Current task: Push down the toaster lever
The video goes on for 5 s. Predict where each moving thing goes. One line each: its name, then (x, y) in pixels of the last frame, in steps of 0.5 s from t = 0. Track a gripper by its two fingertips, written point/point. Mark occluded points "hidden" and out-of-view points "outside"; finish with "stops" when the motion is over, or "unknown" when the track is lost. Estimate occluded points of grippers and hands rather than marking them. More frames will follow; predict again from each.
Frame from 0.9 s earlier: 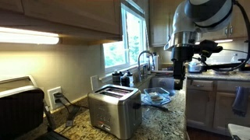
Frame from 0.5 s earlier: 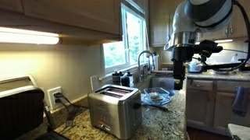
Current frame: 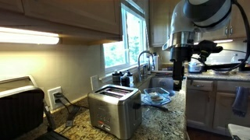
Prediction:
black toaster lever: (137, 106) (137, 106) (137, 106) (137, 106) (137, 106) (137, 106) (137, 106) (137, 109) (137, 113) (137, 117) (137, 117)
gripper: (178, 89)/(176, 91) (162, 87)/(160, 93) (149, 86)/(142, 92) (148, 86)/(140, 91) (148, 86)/(140, 92) (147, 95)/(141, 101) (142, 101)/(139, 104) (140, 107)/(139, 107) (140, 112)/(140, 112) (141, 117)/(140, 117) (141, 114)/(140, 114)

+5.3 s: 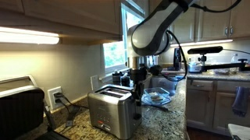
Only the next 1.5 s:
gripper: (139, 106)/(139, 106) (140, 89)/(139, 91) (147, 81)/(142, 85) (150, 78)/(144, 82)

